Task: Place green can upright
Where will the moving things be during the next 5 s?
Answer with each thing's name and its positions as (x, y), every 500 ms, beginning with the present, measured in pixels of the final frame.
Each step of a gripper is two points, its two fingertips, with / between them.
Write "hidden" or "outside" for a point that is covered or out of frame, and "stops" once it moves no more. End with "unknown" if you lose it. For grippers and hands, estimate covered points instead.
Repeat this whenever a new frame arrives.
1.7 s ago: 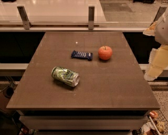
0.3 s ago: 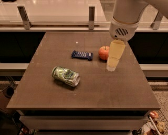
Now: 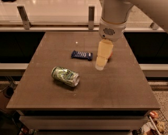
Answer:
robot gripper with yellow fingers: (99, 69)/(102, 37) (88, 72)/(94, 40) (78, 77)/(87, 44) (70, 79)/(80, 47) (66, 82)/(79, 51) (64, 85)/(80, 54) (61, 86)/(79, 56) (58, 86)/(77, 58) (57, 86)/(77, 58) (59, 85)/(77, 61) (62, 82)/(73, 66)

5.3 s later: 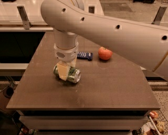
green can: (67, 74) (67, 73) (66, 74) (69, 72) (74, 70) (80, 66) (86, 60) (84, 55) (75, 56) (67, 60) (62, 63)
robot gripper with yellow fingers: (65, 80)/(71, 69) (64, 79)/(71, 69) (64, 79)/(70, 69) (67, 78)/(73, 68) (71, 76)/(77, 65) (78, 73)/(83, 61) (85, 67)/(87, 55) (83, 63)/(83, 50) (75, 64)/(76, 51) (66, 67)/(68, 55) (62, 71)/(65, 58)

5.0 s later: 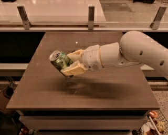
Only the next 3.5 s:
green can: (62, 63) (59, 65) (57, 66) (56, 68) (56, 69) (55, 69) stops
robot gripper with yellow fingers: (62, 71)/(65, 58) (58, 73)/(62, 60) (56, 74)/(60, 60) (53, 76)/(58, 63) (52, 76)/(58, 64) (52, 76)/(57, 64) stops

